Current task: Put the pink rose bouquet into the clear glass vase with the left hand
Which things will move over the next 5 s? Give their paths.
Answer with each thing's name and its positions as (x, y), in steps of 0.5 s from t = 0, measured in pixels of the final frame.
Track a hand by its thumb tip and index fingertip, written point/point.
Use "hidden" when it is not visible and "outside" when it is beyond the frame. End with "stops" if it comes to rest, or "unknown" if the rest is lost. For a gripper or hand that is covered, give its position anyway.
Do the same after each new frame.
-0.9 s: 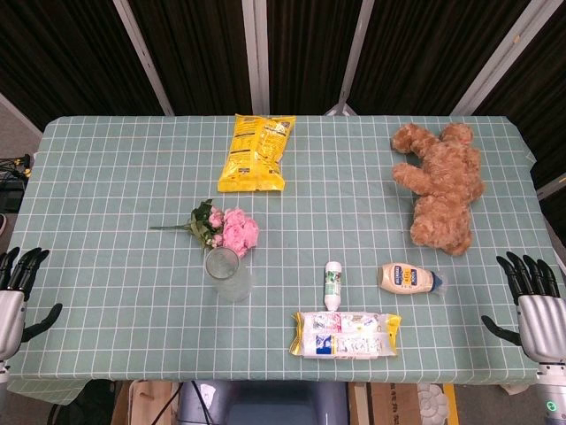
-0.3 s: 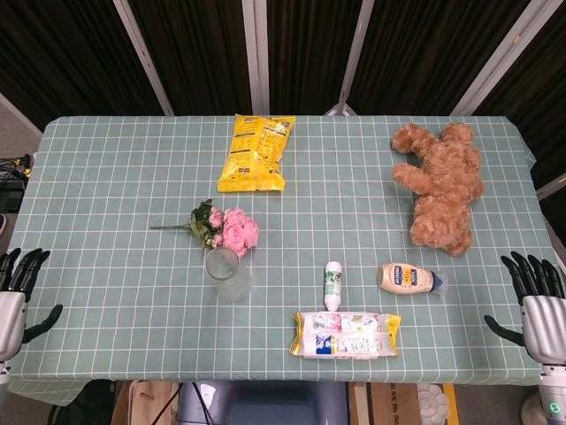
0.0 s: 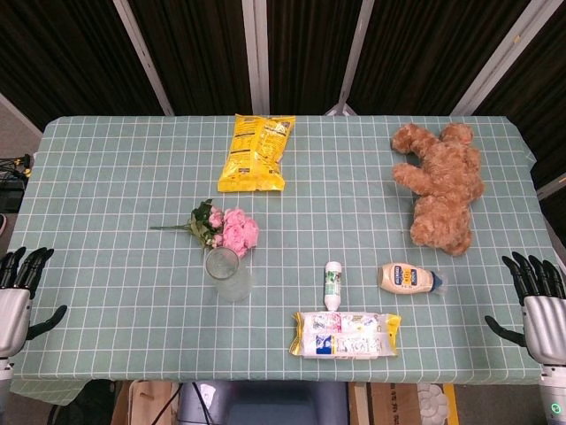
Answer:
pink rose bouquet: (219, 228) (219, 228) (219, 228) (219, 228) (227, 225) (227, 225) (227, 229) (221, 227) (186, 212) (129, 181) (131, 180)
left robot hand: (65, 307)/(52, 251) (87, 281)/(82, 220) (150, 257)/(158, 200) (195, 261)/(200, 208) (210, 254)/(217, 200) (218, 245)/(227, 199) (222, 242)/(232, 204) (219, 237)/(225, 207) (181, 225)/(186, 189) (126, 205)/(129, 179) (132, 208)/(134, 184)

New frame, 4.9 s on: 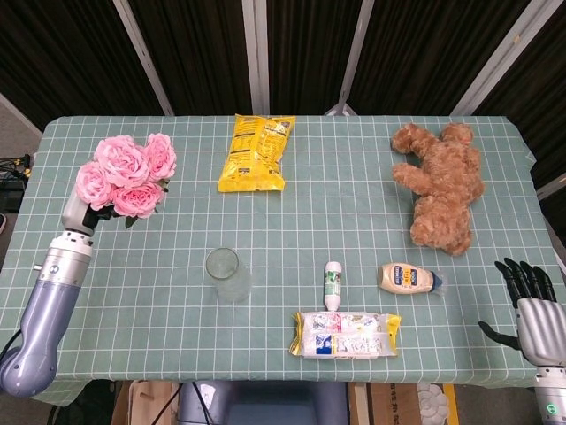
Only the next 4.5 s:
pink rose bouquet: (127, 178) (146, 189) (172, 209) (186, 221) (203, 239) (217, 260) (224, 265) stops
left robot hand: (128, 205)/(131, 182) (146, 217)/(149, 192) (167, 233)/(168, 209) (180, 243)/(179, 218) (196, 259)/(197, 234) (201, 278)/(220, 225) (197, 288)/(220, 222) (149, 277)/(164, 210) (111, 296)/(115, 236) (85, 317)/(79, 264)
right robot hand: (480, 323)/(496, 263) (482, 322)/(498, 262) (486, 322)/(505, 261) (488, 321)/(507, 260) (488, 321)/(507, 260) (488, 321)/(508, 260) (489, 321)/(509, 261) (488, 322)/(507, 262) (486, 323)/(505, 263) (485, 323)/(502, 263)

